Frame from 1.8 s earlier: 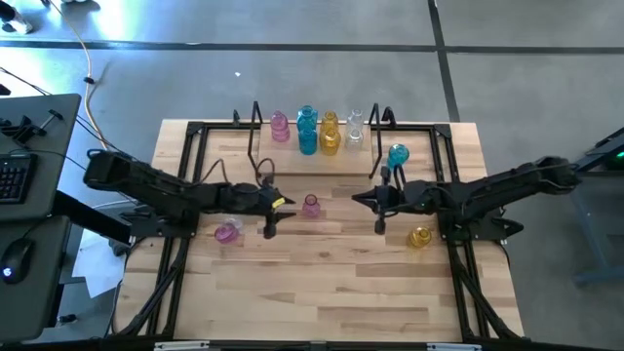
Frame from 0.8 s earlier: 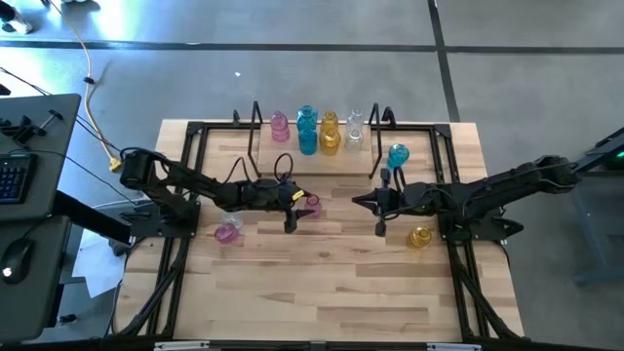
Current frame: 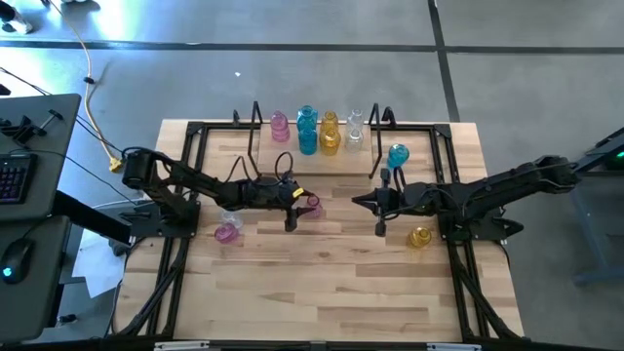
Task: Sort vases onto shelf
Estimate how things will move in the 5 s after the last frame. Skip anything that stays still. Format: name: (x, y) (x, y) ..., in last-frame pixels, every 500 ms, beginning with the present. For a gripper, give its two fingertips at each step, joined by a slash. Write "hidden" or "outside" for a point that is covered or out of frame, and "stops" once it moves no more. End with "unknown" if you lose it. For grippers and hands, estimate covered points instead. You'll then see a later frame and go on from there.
small pink glass vase: (312, 207) (313, 208) (313, 208) (312, 205) (293, 172) (287, 142) stops
robot's left gripper: (314, 196)/(316, 209) (318, 197)/(319, 210) (318, 198)/(318, 210) (318, 200)/(318, 209) (296, 162)/(300, 172) (282, 129)/(289, 136) (282, 129)/(288, 135) (278, 130)/(285, 136) stops

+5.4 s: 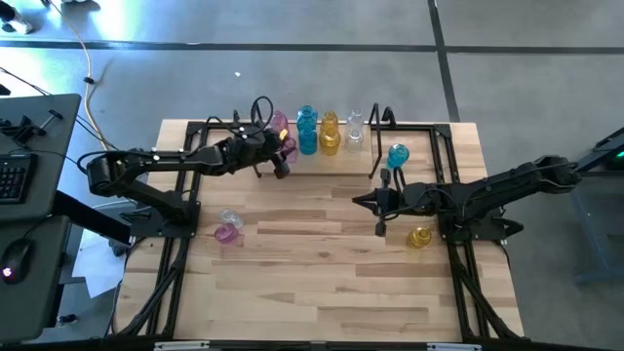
robot's left gripper: (290, 138)/(294, 146) (292, 142)/(296, 150) (291, 142)/(296, 149) (290, 140)/(295, 148) (289, 139)/(295, 149) (288, 133)/(295, 144) (304, 171)/(305, 175) (301, 159)/(301, 159) (294, 151)/(294, 151) stops

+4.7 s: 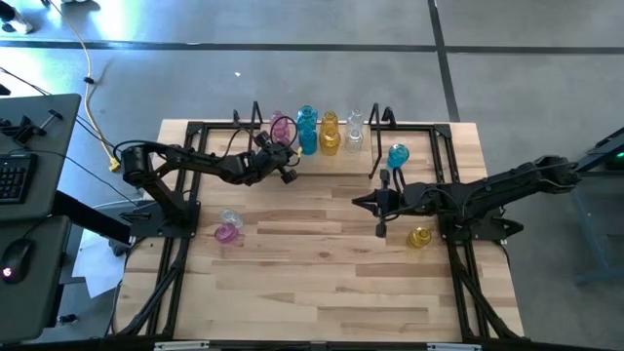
robot's left gripper: (289, 148)/(289, 148) (291, 149)/(291, 149) (288, 150)/(288, 150) (297, 180)/(297, 180) (285, 195)/(285, 195) (276, 197)/(276, 197) (269, 195)/(269, 195) (250, 204)/(250, 204) (232, 206)/(231, 210) stops
robot's right gripper: (352, 202)/(352, 202) (352, 202)/(352, 202) (352, 202)/(352, 202) (355, 205)/(355, 205) (364, 211)/(364, 211) (339, 221)/(339, 221) (312, 219)/(314, 209) (300, 223)/(303, 210) stops

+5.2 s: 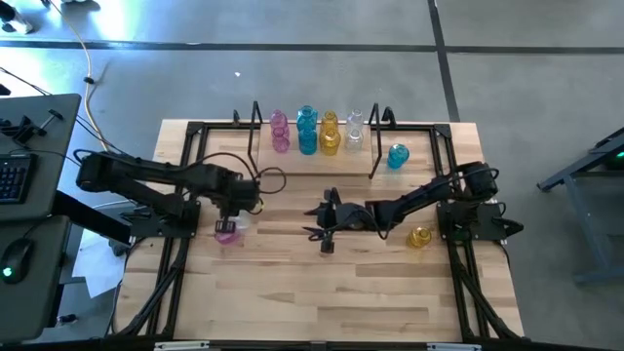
small clear glass vase: (238, 220) (276, 216) (296, 213) (297, 211) (296, 209) (296, 209) (296, 209) (294, 208) (293, 207) (314, 184) (341, 164)
robot's left gripper: (236, 208)/(236, 209) (271, 206)/(271, 207) (291, 202)/(291, 203) (294, 198)/(294, 206) (299, 196)/(299, 204) (279, 198)/(279, 205) stops
robot's right gripper: (303, 227)/(304, 215) (315, 235)/(316, 223) (319, 236)/(320, 225) (319, 234)/(322, 223) (314, 228)/(319, 211) (304, 215)/(304, 196) (295, 210)/(294, 192) (294, 212)/(293, 195) (293, 205)/(293, 199) (305, 187)/(306, 180) (338, 168)/(342, 162)

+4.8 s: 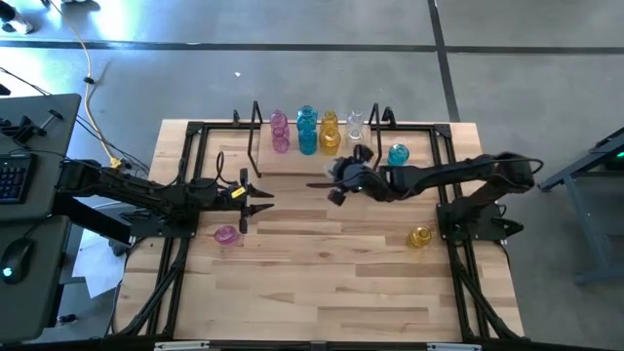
small clear glass vase: (333, 170) (352, 155) stops
robot's right gripper: (327, 169)/(331, 163) (339, 160)/(343, 154) (339, 159)/(343, 153) (336, 155)/(340, 149) (333, 157)/(338, 151) (333, 156)/(340, 148) (328, 154)/(337, 143) (318, 159)/(318, 158) (320, 157)/(320, 157) (330, 157)/(330, 156) (335, 155)/(336, 155)

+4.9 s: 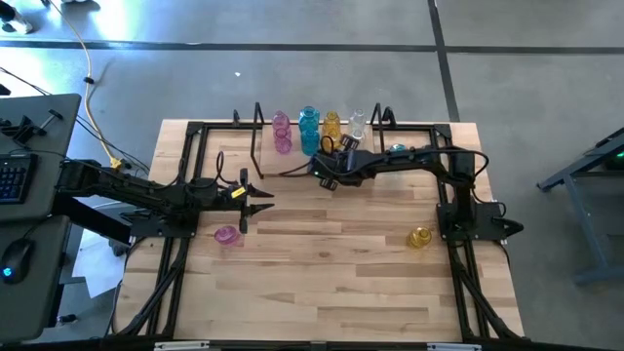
robot's left gripper: (275, 198)/(275, 205) (275, 198)/(275, 205) (275, 198)/(275, 205) (275, 198)/(275, 205) (275, 198)/(275, 204) (275, 197)/(275, 204) (274, 198)/(275, 205) (270, 191)/(271, 194) (266, 172)/(266, 172) (263, 165)/(263, 165) (270, 186)/(270, 186)
robot's right gripper: (334, 155)/(334, 155) (338, 155)/(338, 155) (341, 155)/(341, 155) (339, 158)/(339, 158) (362, 177)/(362, 177) (356, 169)/(356, 169) (352, 174)/(352, 174) (368, 189)/(368, 189) (382, 192)/(382, 192) (381, 192)/(381, 192) (384, 207)/(384, 207)

